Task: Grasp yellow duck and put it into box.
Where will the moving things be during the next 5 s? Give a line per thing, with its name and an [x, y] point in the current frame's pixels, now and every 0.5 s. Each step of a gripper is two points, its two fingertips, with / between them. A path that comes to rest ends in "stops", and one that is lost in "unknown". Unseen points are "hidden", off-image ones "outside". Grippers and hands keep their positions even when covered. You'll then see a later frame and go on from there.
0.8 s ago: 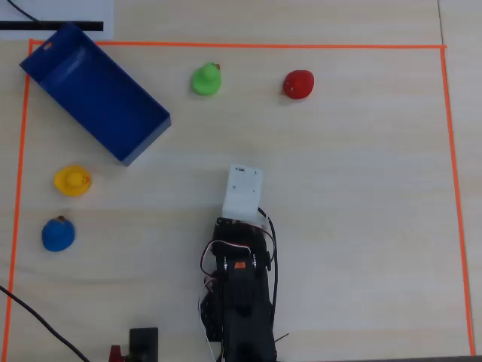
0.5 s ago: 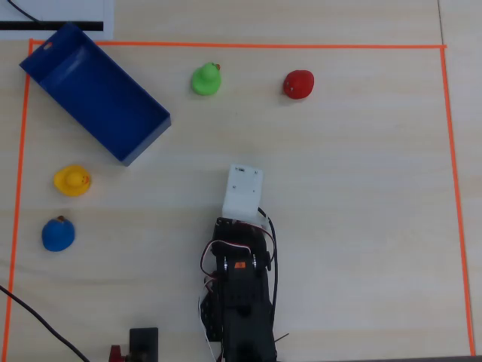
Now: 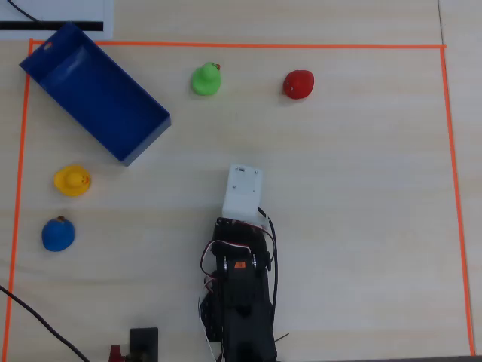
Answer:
gripper: [236, 222]/[236, 222] [236, 222]/[236, 222] [236, 222]/[236, 222] [235, 222]/[224, 220] [237, 205]/[194, 193] [163, 198]/[110, 180] [122, 203]/[73, 185] [98, 203]/[47, 188] [82, 208]/[29, 196] [74, 198]/[23, 188] [95, 182]/[45, 175]

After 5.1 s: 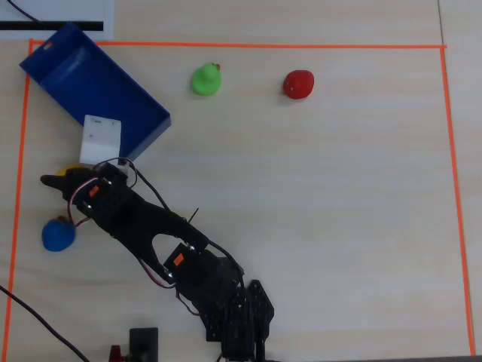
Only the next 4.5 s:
yellow rubber duck: [72, 181] [72, 181] [72, 179] [79, 166] [102, 133] [123, 113] [122, 126] [117, 124] stops
gripper: [97, 184]/[48, 177] [99, 174]/[61, 165] [97, 181]/[66, 175] [96, 178]/[92, 177] [107, 127]/[102, 125] [133, 112]/[129, 110] [144, 117]/[124, 106] [206, 159]/[206, 159] [238, 204]/[238, 204] [245, 222]/[245, 222]

